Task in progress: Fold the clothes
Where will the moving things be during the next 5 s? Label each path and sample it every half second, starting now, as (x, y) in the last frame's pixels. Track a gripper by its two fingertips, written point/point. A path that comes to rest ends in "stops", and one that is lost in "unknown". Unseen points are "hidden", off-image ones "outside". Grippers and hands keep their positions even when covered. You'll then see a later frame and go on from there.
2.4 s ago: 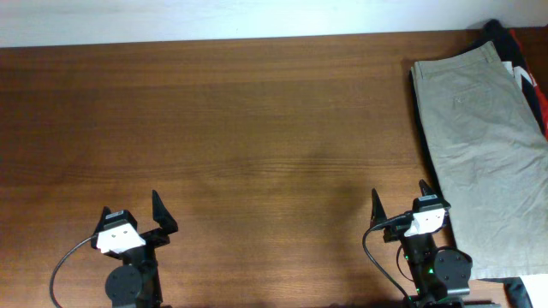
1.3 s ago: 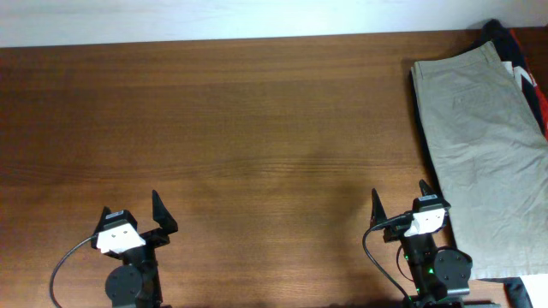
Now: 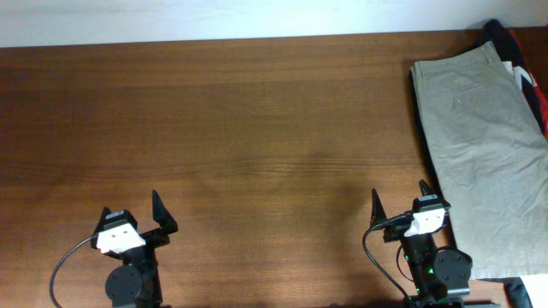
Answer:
robot's right gripper: (375, 189)/(419, 181) (364, 194)/(407, 179) (349, 207)/(389, 178) (394, 150)/(447, 139) (387, 68)/(434, 65) (397, 68)/(436, 58) (415, 89)/(442, 83) (417, 90)/(443, 85) (413, 92)/(436, 87) (420, 89)/(428, 87) (422, 84)/(428, 83)

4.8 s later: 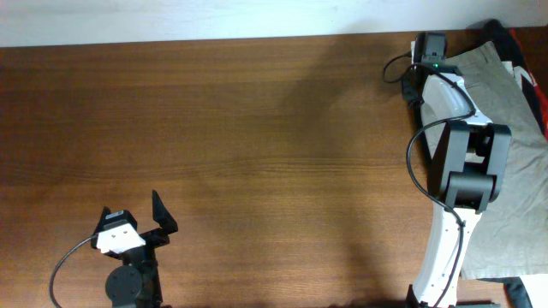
khaki shorts: (490, 163) (490, 162) (490, 161) (474, 159) (396, 149) (318, 139) (270, 142) (244, 152) (244, 152) (254, 153) (263, 153)
robot's right gripper: (421, 87)/(428, 86) (422, 80)/(429, 79) (421, 80)/(428, 79) (425, 77)/(426, 77) (442, 50)/(442, 50) (272, 44)/(272, 44) (173, 90)/(211, 70) (314, 98)/(353, 93) (334, 141)/(369, 142) (335, 158)/(348, 159) (358, 160)/(359, 160)

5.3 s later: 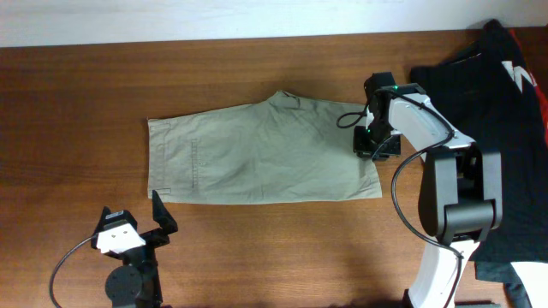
khaki shorts: (269, 153) (270, 156) (271, 157) (271, 157) (271, 157) (271, 157) (271, 157) (254, 155) (226, 152) (198, 149) (194, 149)
robot's left gripper: (109, 207)/(154, 191) (109, 207)/(154, 191) (109, 207)/(154, 191) (115, 199)/(161, 188) (125, 152)/(175, 154) (117, 120)/(156, 113) (139, 160)/(168, 150) (154, 165)/(176, 156) (167, 164)/(167, 164) (107, 136)/(107, 136) (106, 108)/(106, 108)
robot's right gripper: (364, 159)/(370, 160) (363, 165)/(379, 168) (372, 101)/(409, 111) stops

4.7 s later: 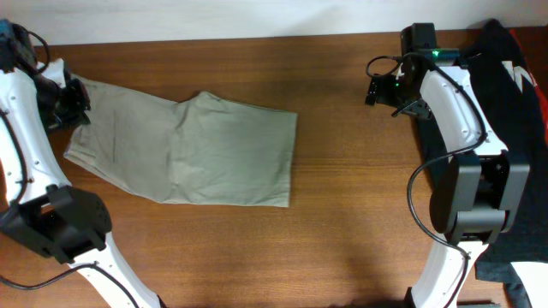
khaki shorts: (187, 147) (201, 150) (220, 153) (233, 154) (240, 154) (240, 154) (237, 153) (238, 153) (227, 149) (160, 130) (92, 111)
robot's left gripper: (89, 119)/(89, 119) (145, 101)/(145, 101) (209, 115)/(209, 115) (251, 132)/(251, 132) (261, 139)/(261, 139) (273, 143)/(277, 143) (154, 134)/(185, 119) (172, 158)/(199, 146) (195, 152)/(195, 152) (134, 128)/(134, 128) (32, 176)/(32, 173)

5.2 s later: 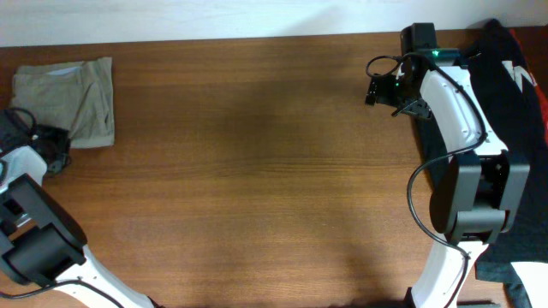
khaki shorts: (65, 104) (63, 99) (62, 92) (62, 85) (61, 86) stops
robot's left gripper: (62, 147)/(63, 144) (62, 140)/(63, 138) (64, 121)/(68, 116) (52, 141)/(65, 122) (72, 108)/(72, 108) (84, 112)/(84, 112) (26, 122)/(26, 122) (11, 125)/(13, 123) (74, 43)/(109, 31) (90, 45)/(124, 34) (90, 45)/(124, 34)
robot's right gripper: (372, 100)/(409, 111) (372, 100)/(409, 111) (372, 100)/(409, 111) (372, 100)/(409, 111) (372, 100)/(409, 111) (372, 100)/(409, 111) (372, 100)/(409, 111) (372, 100)/(409, 111) (366, 79)/(402, 90) (389, 84)/(435, 96) (391, 109)/(439, 121)

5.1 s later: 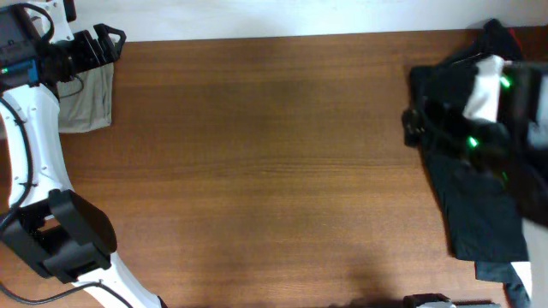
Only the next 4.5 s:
robot's left gripper: (90, 45)/(124, 34) (90, 45)/(124, 34) (90, 45)/(124, 34) (90, 45)/(124, 34) (90, 45)/(124, 34) (90, 45)/(124, 34) (120, 16)/(167, 20) (142, 167)/(190, 172) (129, 193)/(177, 190) (128, 199)/(174, 193)
robot's right gripper: (402, 113)/(453, 126) (406, 177)/(448, 186) (397, 177)/(435, 179) (391, 177)/(428, 178) (386, 183)/(422, 187) stops

